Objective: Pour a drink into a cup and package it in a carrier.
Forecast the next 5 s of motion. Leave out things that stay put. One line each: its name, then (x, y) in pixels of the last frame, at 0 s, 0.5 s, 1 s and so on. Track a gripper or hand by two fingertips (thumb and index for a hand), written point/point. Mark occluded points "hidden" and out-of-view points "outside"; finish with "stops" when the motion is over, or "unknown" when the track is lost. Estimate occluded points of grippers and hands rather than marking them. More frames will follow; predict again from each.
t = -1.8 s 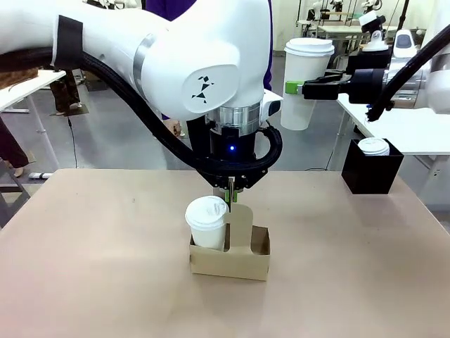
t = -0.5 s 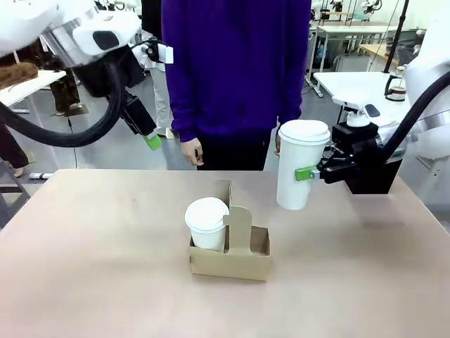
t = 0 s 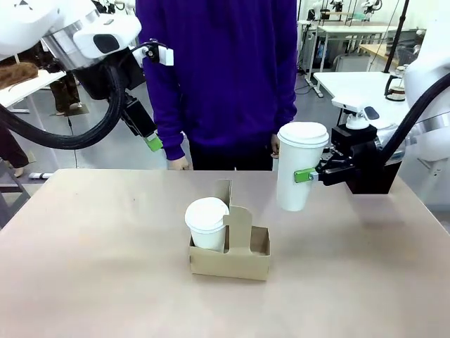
white lidded paper cup: (299, 166) (278, 177) (262, 189) (257, 203) (257, 217) (257, 227) (256, 232) stops
hand on the left: (188, 169)/(185, 175) (194, 173)/(191, 179) (187, 168)/(184, 173) (201, 166)/(198, 171) (205, 166)/(202, 171) stops
hand on the right: (273, 153)/(276, 158) outside (285, 161)/(288, 167) (286, 167)/(289, 172) (291, 167)/(294, 172) stops
robot's left gripper: (158, 148)/(142, 132) (145, 162)/(133, 147) (134, 176)/(129, 160) stops
robot's right gripper: (279, 162)/(294, 176) (260, 173)/(273, 188) (243, 184)/(256, 200) (238, 198)/(252, 215) (240, 215)/(255, 231) (240, 226)/(256, 244) (240, 231)/(258, 251) (247, 222)/(267, 245) (275, 198)/(294, 221) (326, 172)/(339, 191) (376, 187)/(376, 202)

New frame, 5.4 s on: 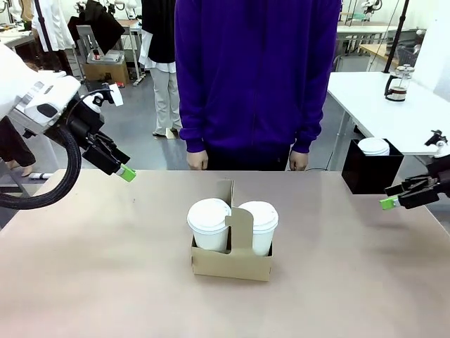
white lidded paper cup: (255, 234) (255, 234) (255, 234) (257, 220) (276, 155) (318, 112) (357, 94) (383, 90) (406, 87) (419, 86) (419, 86)
white lidded paper cup: (211, 231) (211, 231) (211, 231) (214, 221) (251, 160) (310, 117) (376, 99) (395, 93) (403, 90) (408, 89) (408, 89)
brown cardboard cup carrier: (232, 243) (232, 243) (232, 243) (234, 231) (261, 168) (311, 121) (365, 102) (389, 96) (406, 93) (416, 91) (416, 91)
hand on the left: (205, 167)/(201, 172) (212, 161)/(210, 168) (236, 176)/(220, 191) (243, 185)/(235, 192) (276, 123)/(266, 128) (329, 82)/(323, 87) (381, 70)/(377, 75) (403, 68)/(402, 71) (419, 66)/(421, 69) (421, 72)/(426, 72) (337, 129)/(338, 134)
hand on the right: (291, 166)/(295, 170) (292, 166)/(295, 170) (291, 158)/(291, 163) (275, 145)/(276, 149) outside outside outside outside outside outside outside

